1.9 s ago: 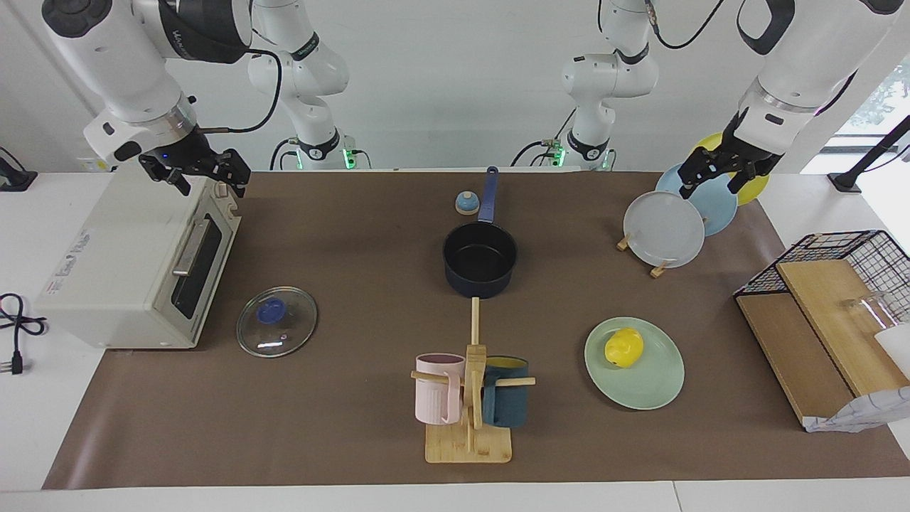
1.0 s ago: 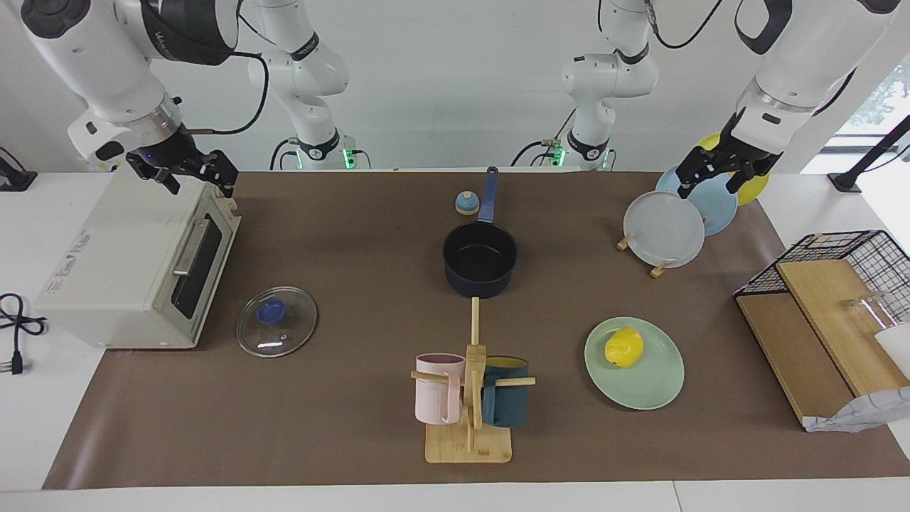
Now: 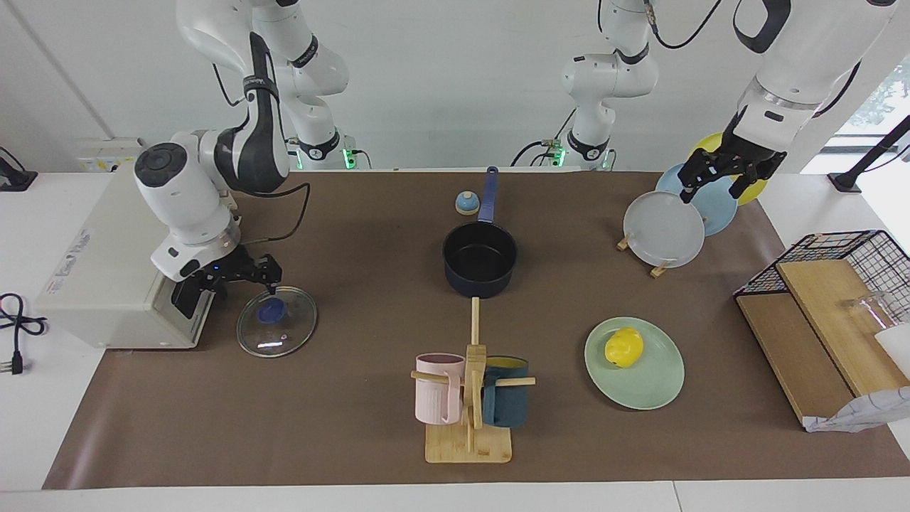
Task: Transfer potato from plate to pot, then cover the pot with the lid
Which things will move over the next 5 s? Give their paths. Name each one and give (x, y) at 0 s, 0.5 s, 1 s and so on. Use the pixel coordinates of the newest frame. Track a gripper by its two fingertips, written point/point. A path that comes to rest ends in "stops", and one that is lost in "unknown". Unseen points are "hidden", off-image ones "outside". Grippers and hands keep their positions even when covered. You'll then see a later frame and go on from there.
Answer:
yellow potato: (624, 347) (624, 347) (624, 347) (624, 347) (624, 347) (624, 347) (624, 347) (625, 348) (627, 351) (635, 331) (585, 281)
glass lid with blue knob: (276, 321) (276, 321) (276, 321) (276, 321) (276, 321) (278, 310) (283, 274) (301, 268) stops
robot's left gripper: (688, 200)/(733, 195) (666, 209)/(711, 206) (644, 236)/(689, 239) (622, 276)/(666, 286) (620, 306)/(663, 318) (609, 331)/(651, 347) (609, 346)/(651, 364) (609, 344)/(649, 365) (615, 349)/(641, 362) (630, 329)/(658, 340) (611, 279)/(640, 281)
robot's right gripper: (226, 296)/(271, 291) (243, 305)/(286, 300) (248, 316)/(289, 311) (249, 318)/(291, 312) (255, 319)/(287, 314) (259, 306)/(289, 301) (262, 269)/(295, 261) (288, 264)/(321, 257) stops

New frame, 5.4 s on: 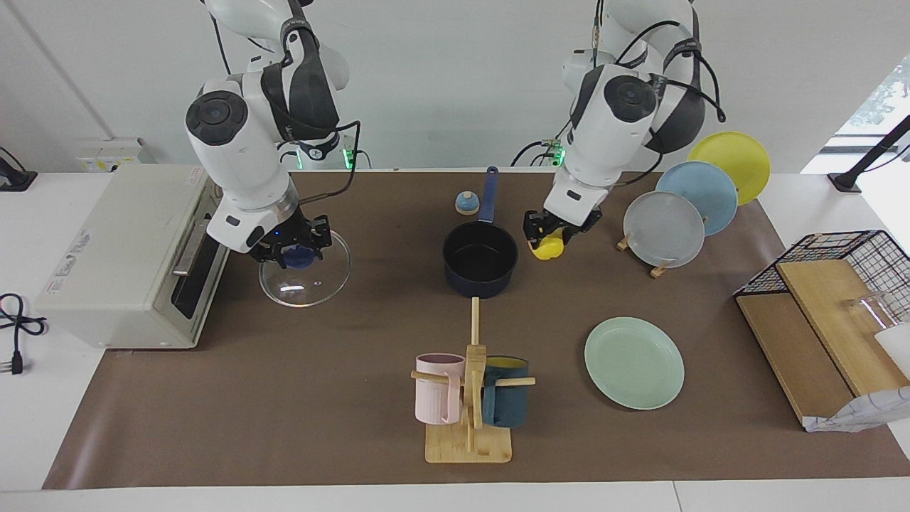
yellow potato: (547, 245) (488, 238) (476, 243) (478, 248) stops
glass lid with blue knob: (304, 267) (304, 267) (304, 267) (311, 266) (311, 266) (313, 266) (322, 264) (337, 262) (426, 244) (476, 240) (480, 247)
robot's left gripper: (534, 247)/(561, 243) (475, 241)/(498, 237) (464, 247)/(487, 244) (466, 253)/(488, 250) (465, 261)/(488, 259) (464, 260)/(491, 259) (464, 252)/(501, 250) (496, 235)/(536, 231) (589, 217)/(632, 217) (656, 219)/(700, 222) (672, 219)/(715, 222)
robot's right gripper: (286, 265)/(318, 257) (286, 264)/(318, 257) (286, 264)/(318, 257) (291, 264)/(323, 256) (292, 264)/(324, 256) (294, 263)/(326, 255) (295, 263)/(327, 255) (315, 259)/(347, 251) (422, 230)/(452, 227) (465, 231)/(493, 230) (468, 242)/(495, 241)

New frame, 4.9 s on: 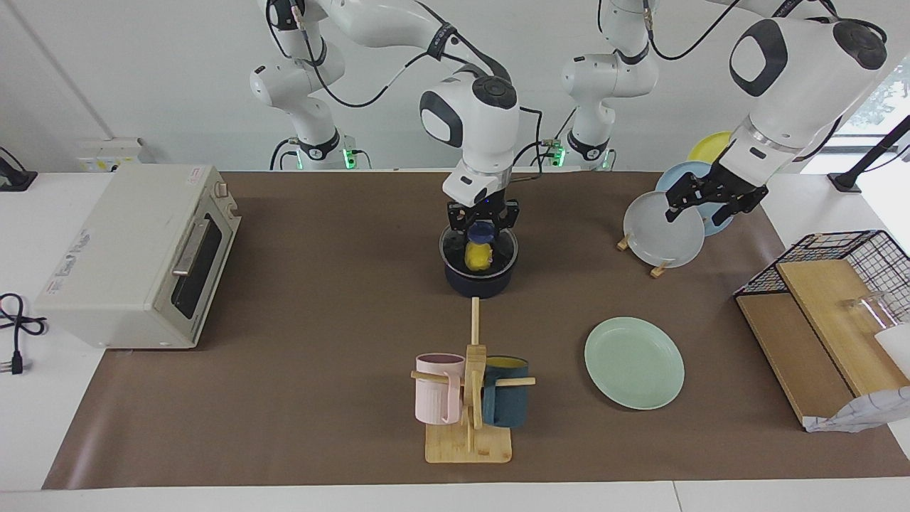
robot's left gripper: (672, 219)/(716, 222) (675, 219)/(719, 222) (688, 217)/(734, 218) (697, 195)/(746, 194) (693, 197)/(741, 196) stops
robot's right gripper: (466, 240)/(494, 239) (473, 238)/(499, 237) (469, 240)/(496, 240) (469, 241)/(496, 241) (469, 243)/(496, 242) (469, 244)/(496, 243) (468, 245)/(495, 244) (468, 245)/(495, 244) (462, 245)/(500, 243) (441, 245)/(483, 246) (351, 231)/(399, 236)

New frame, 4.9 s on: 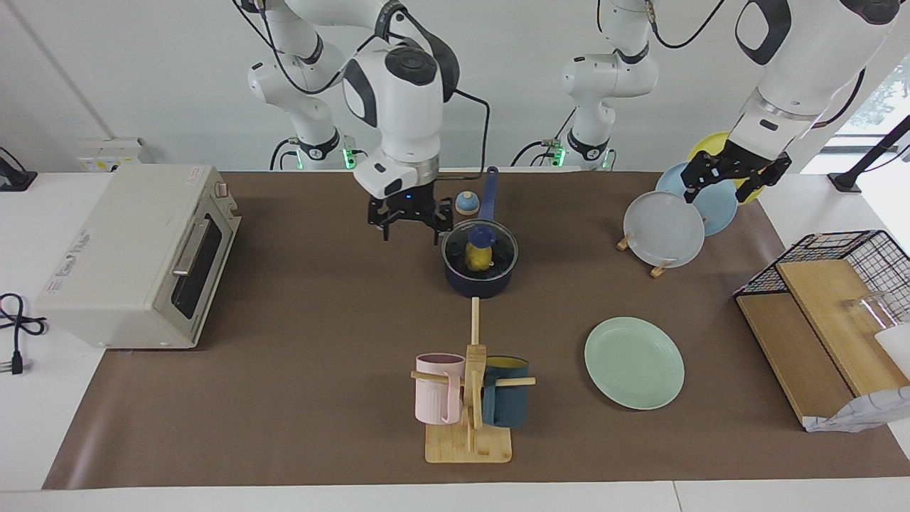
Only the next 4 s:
robot's right gripper: (389, 238)/(434, 243) (246, 183)/(299, 187) (221, 192)/(273, 196) (203, 190)/(254, 196) (194, 190)/(245, 197) (182, 190)/(232, 196) (185, 189)/(234, 195) (192, 188)/(242, 193) (193, 187)/(242, 192)

